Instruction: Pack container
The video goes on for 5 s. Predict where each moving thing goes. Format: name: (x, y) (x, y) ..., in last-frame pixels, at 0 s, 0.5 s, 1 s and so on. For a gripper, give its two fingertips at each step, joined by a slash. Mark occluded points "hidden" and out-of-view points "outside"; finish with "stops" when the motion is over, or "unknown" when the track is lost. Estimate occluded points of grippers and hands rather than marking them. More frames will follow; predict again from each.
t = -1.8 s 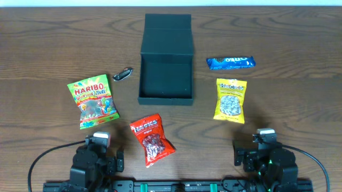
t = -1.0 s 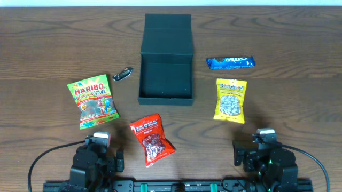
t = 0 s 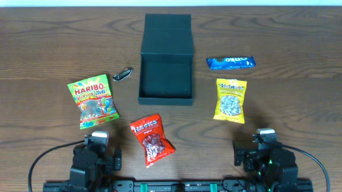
yellow Hacks candy bag: (230, 101) (230, 101) (230, 101) (230, 101) (230, 101) (230, 101) (230, 101) (230, 101) (231, 101) (232, 99) (221, 93)
robot's left gripper: (91, 142)/(118, 145) (107, 134)/(132, 139) (114, 127)/(139, 130) (124, 126)/(147, 130) (123, 128)/(146, 132) (115, 126)/(140, 129) (114, 129)/(139, 131) (114, 130)/(139, 132) (114, 130)/(139, 132) stops
robot's right gripper: (235, 142)/(262, 138) (236, 141)/(264, 138) (237, 141)/(264, 138) (234, 130)/(260, 129) (232, 126)/(257, 125) (241, 108)/(269, 117) (228, 96)/(254, 102) (223, 98)/(247, 101) (223, 100)/(242, 102) (231, 99)/(235, 100) (232, 87)/(235, 88)

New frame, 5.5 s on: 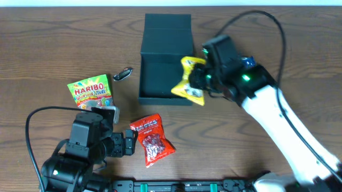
yellow Hacks candy bag: (191, 81) (178, 76) (176, 79) (177, 76) (177, 79) (174, 81) stops
robot's left gripper: (111, 132)/(136, 134) (110, 134)/(136, 135) (110, 134)/(136, 135) (110, 134)/(136, 135) (110, 134)/(136, 136) (110, 134)/(136, 136) (110, 134)/(136, 136) (108, 134)/(134, 136) (100, 133)/(127, 133) (82, 138)/(110, 130) (81, 138)/(109, 130)
robot's right gripper: (190, 77)/(194, 78) (177, 75)/(181, 76) (175, 79)/(178, 79) (176, 75)/(179, 75) (177, 78)/(180, 78) (169, 79)/(185, 78) (164, 79)/(191, 74) (156, 136)/(179, 120) (149, 146)/(172, 132) (146, 147)/(168, 132) (147, 146)/(170, 135)

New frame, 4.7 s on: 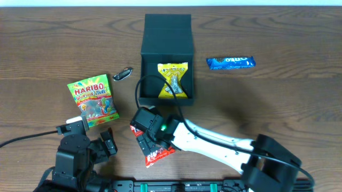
red Hacks candy bag: (152, 140) (153, 140) (153, 139) (152, 135) (143, 116) (143, 101) (149, 90) (155, 79) stops
robot's right gripper: (146, 146)/(169, 134) (147, 147)/(169, 137) (151, 145)/(164, 140) (156, 142)/(157, 141) (148, 130)/(149, 130) (164, 73)/(164, 73) (160, 74)/(160, 74) (157, 82)/(158, 82) (149, 85)/(163, 84) (150, 77)/(178, 75) (207, 106)/(239, 105)

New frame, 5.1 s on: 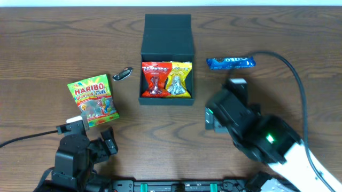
green Haribo bag: (94, 102) (94, 102) (94, 102) (93, 102) (93, 102) (93, 102) (93, 101) (97, 99) (122, 85) (164, 65) (184, 68)
robot's left gripper: (82, 137)/(110, 129) (63, 114)/(93, 101) (66, 106)/(92, 96) (80, 107)/(103, 99) (80, 110)/(102, 101) (84, 110)/(99, 103) (89, 107)/(95, 104) (91, 103)/(92, 103) (118, 87)/(119, 87) (162, 68)/(162, 68) (179, 71)/(179, 71)
robot's right gripper: (212, 111)/(244, 111) (222, 129)/(251, 132) (220, 129)/(250, 133) (221, 131)/(249, 134) (220, 130)/(249, 133) stops

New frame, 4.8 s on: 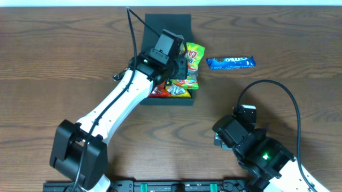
green Haribo bag: (185, 66) (181, 73) (178, 76) stops
robot's left gripper: (180, 68)/(181, 68) (177, 76)/(178, 76) (172, 76)/(175, 76) (163, 74)/(186, 73) (171, 57)/(195, 56) (176, 64)/(199, 64) (177, 63)/(200, 63) (164, 64)/(188, 67) (162, 71)/(185, 76) (154, 69)/(177, 74) (151, 70)/(174, 73)

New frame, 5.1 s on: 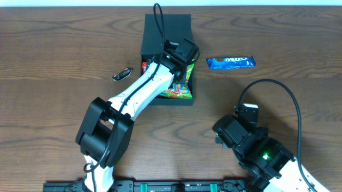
robot's left gripper: (151, 70)/(174, 73) (153, 65)/(178, 68) (131, 73)/(162, 76) (113, 90)/(147, 92) (109, 95)/(143, 98) (109, 98)/(143, 101) (110, 98)/(143, 102) (111, 99)/(145, 103) stops
robot's right gripper: (224, 126)/(253, 130) (225, 123)/(254, 127) (238, 93)/(265, 108) (227, 50)/(249, 66) (229, 32)/(235, 57) (226, 39)/(230, 62) (227, 47)/(232, 70) (222, 55)/(227, 76) (222, 53)/(228, 75) (223, 58)/(226, 68) (224, 61)/(225, 64)

